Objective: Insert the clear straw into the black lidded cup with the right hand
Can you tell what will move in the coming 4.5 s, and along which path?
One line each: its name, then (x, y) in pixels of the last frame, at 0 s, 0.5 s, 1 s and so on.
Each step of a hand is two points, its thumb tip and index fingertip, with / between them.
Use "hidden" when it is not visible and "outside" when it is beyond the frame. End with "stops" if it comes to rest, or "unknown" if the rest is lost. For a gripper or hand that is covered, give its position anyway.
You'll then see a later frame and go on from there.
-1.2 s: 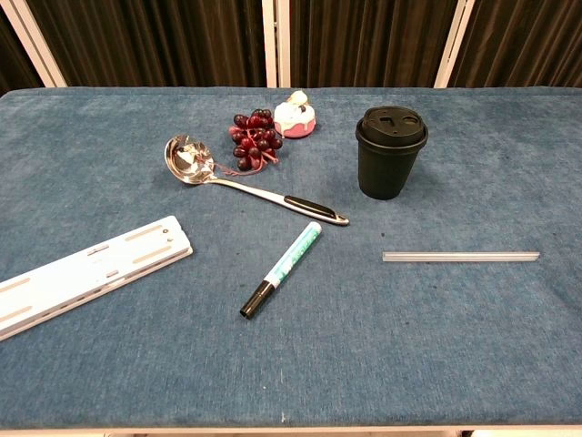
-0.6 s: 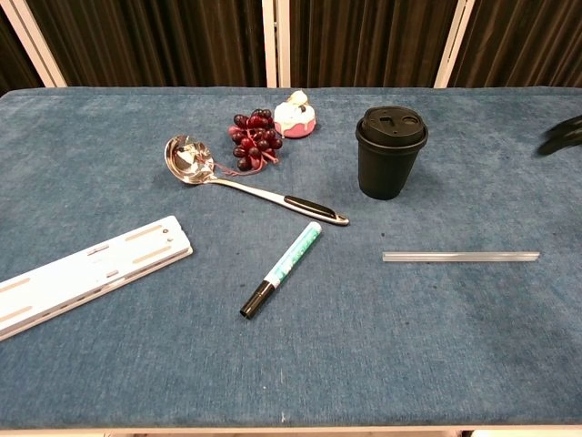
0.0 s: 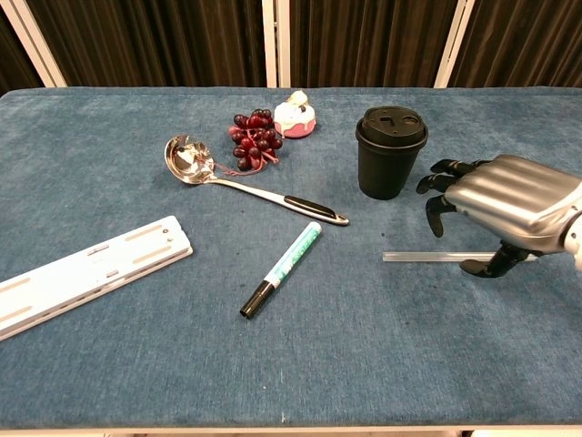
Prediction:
clear straw: (461, 257) (461, 257) (460, 238) (448, 143) (416, 32) (398, 38) (398, 53) (404, 80) (413, 115) (413, 115)
right robot hand: (461, 265)/(438, 235) (451, 270)/(437, 249) (443, 247)/(437, 236) (435, 141)/(428, 130) (415, 20)/(410, 12) (396, 27)/(391, 20) (395, 40)/(390, 30) (411, 46)/(400, 27) (437, 48)/(416, 15) outside

